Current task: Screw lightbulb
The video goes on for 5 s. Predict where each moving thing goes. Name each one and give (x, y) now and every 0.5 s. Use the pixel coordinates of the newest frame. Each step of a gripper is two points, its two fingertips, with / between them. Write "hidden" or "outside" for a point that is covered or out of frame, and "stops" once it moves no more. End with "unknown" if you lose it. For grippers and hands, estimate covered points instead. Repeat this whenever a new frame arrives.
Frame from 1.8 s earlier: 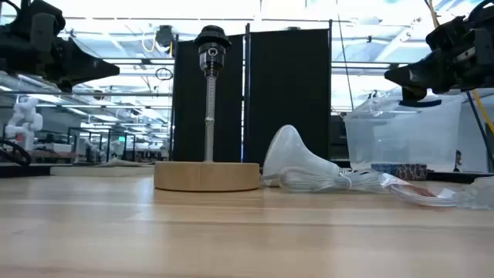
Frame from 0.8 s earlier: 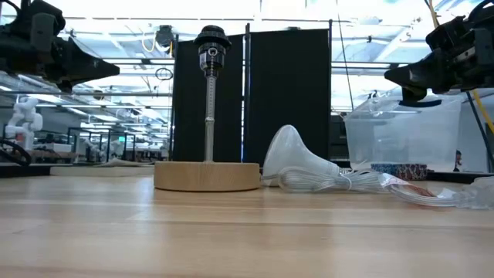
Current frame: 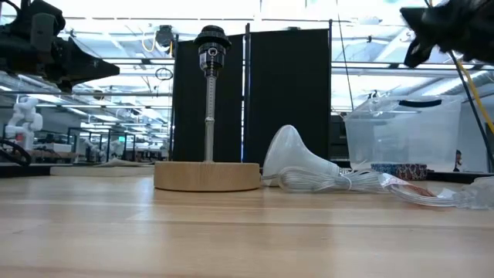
white light bulb: (297, 157) (297, 157) (297, 157) (297, 157) (297, 157) (297, 157) (297, 157) (297, 157) (295, 157) (289, 155) (284, 100)
robot's left gripper: (120, 66)/(120, 66) (120, 46)/(120, 46) outside outside (157, 5)/(157, 5) (164, 76)/(164, 76) (175, 100)/(174, 96) (177, 113)/(176, 108) stops
robot's right gripper: (402, 5)/(402, 5) outside (338, 24)/(338, 24) (306, 22)/(306, 22) outside (305, 41)/(298, 52) (325, 131)/(312, 132) (311, 168)/(304, 162) (299, 182)/(295, 176) (290, 177)/(288, 172) (284, 116)/(284, 115)

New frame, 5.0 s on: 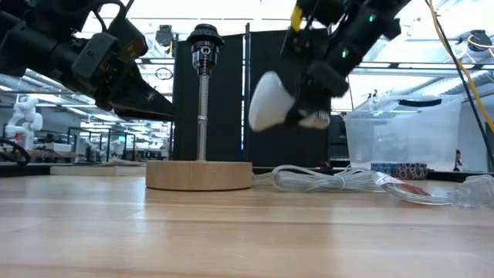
white light bulb: (285, 104) (278, 43) (283, 4) hidden (223, 5) (218, 5) (218, 5) (217, 6) stops
robot's left gripper: (179, 113)/(177, 108) (179, 100)/(177, 93) (174, 69)/(169, 58) (175, 67)/(170, 56) (176, 68)/(173, 56) (191, 76)/(188, 67) (207, 106)/(210, 99) (231, 114)/(234, 112) (237, 118)/(239, 117) (238, 111)/(240, 109) (234, 112)/(241, 102)
robot's right gripper: (284, 122)/(284, 120) (282, 59)/(283, 62) outside outside outside outside outside outside outside stops

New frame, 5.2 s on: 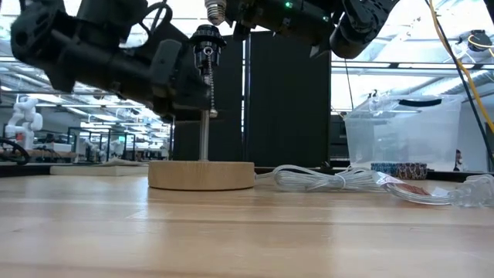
white light bulb: (216, 9) (212, 10) (208, 10) (206, 10) (204, 10) (204, 10) (204, 10) (204, 10) (206, 10) stops
robot's left gripper: (225, 110)/(231, 101) (176, 77)/(177, 69) (151, 13)/outside (150, 11)/outside outside outside outside outside outside outside outside
robot's right gripper: outside outside outside outside/(183, 1) outside/(183, 7) outside/(183, 7) outside/(183, 7) outside/(183, 8) outside/(183, 8) outside/(186, 5) outside/(195, 12)

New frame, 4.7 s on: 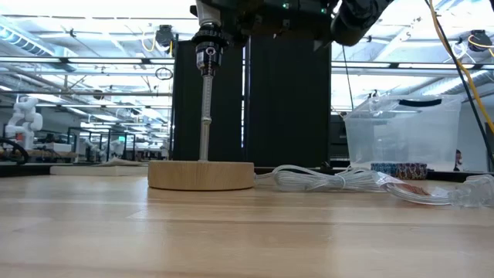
robot's right gripper: outside/(190, 7) outside/(197, 11) outside/(200, 14) (200, 5)/(201, 20) outside/(218, 8) outside/(222, 10) outside/(222, 9) outside/(222, 11) outside/(223, 13) (232, 7)/(230, 18) (252, 21)/(252, 26)

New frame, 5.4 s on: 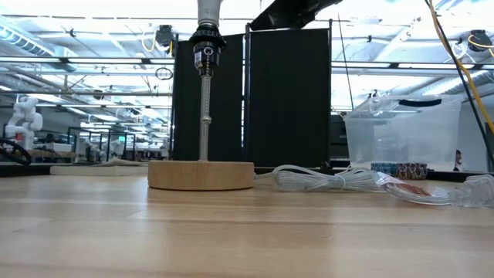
robot's right gripper: (252, 28)/(252, 28) (273, 29)/(273, 29) outside outside outside outside outside outside outside outside outside

